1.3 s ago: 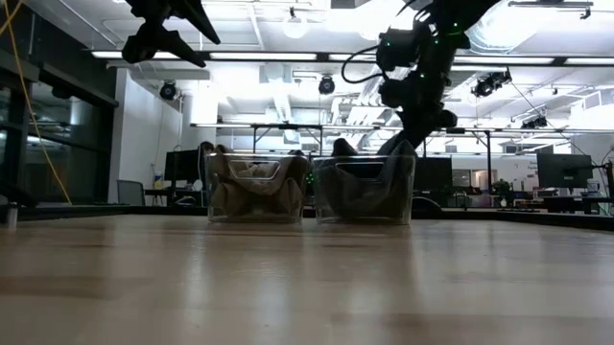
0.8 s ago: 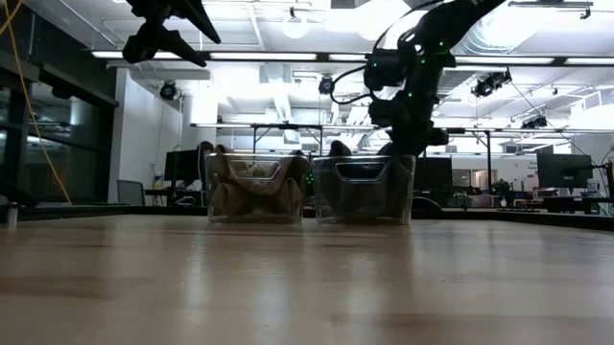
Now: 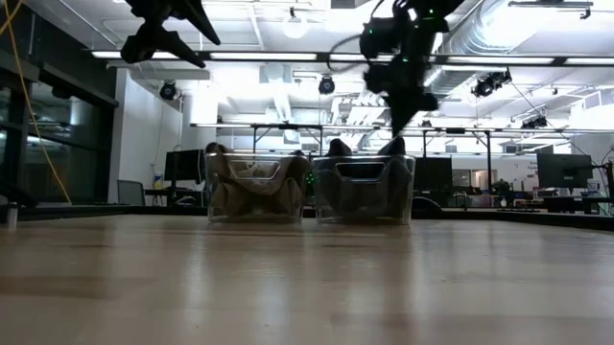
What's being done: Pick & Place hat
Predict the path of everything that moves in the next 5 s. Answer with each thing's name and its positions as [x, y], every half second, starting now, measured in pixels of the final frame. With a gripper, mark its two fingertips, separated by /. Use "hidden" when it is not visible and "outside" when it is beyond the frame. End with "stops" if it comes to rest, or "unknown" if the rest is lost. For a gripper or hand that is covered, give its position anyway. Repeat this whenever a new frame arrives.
robot's left gripper: [206, 64]/[219, 46] [206, 66]/[220, 49] [206, 66]/[221, 48] [208, 63]/[223, 45] [187, 73]/[196, 50] [152, 57]/[151, 29] [148, 56]/[144, 26] [152, 78]/[151, 49] [153, 100]/[153, 73] [142, 136]/[145, 114] [142, 139]/[145, 116]
robot's right gripper: [396, 140]/[396, 140] [360, 168]/[360, 168] [371, 183]/[371, 183] [380, 137]/[380, 137] [374, 51]/[374, 51] [402, 48]/[402, 48] [448, 24]/[448, 24] [464, 37]/[464, 37] [463, 74]/[463, 74] stops

